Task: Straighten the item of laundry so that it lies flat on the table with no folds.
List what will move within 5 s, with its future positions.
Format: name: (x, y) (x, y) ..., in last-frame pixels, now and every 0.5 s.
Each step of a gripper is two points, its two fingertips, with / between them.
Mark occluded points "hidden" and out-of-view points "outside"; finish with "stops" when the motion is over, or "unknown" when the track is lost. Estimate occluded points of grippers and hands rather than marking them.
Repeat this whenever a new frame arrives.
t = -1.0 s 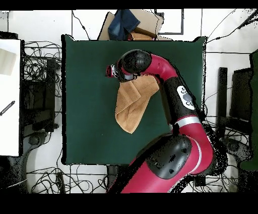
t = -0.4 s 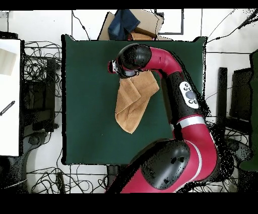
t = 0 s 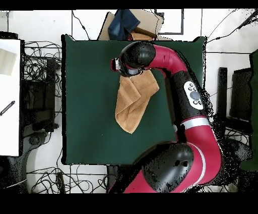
black robot gripper: (117, 71)/(130, 73) (121, 71)/(135, 72) (125, 74)/(139, 75) (122, 78)/(136, 79) (121, 79)/(134, 81) (121, 80)/(135, 82) (122, 80)/(136, 82) (123, 81)/(136, 83) (127, 81)/(140, 83) (128, 83)/(141, 85) (124, 87)/(137, 89)

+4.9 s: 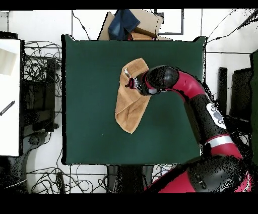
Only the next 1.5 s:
black robot gripper: (125, 86)/(138, 88) (121, 90)/(134, 92) (121, 90)/(133, 92) (122, 88)/(135, 91)

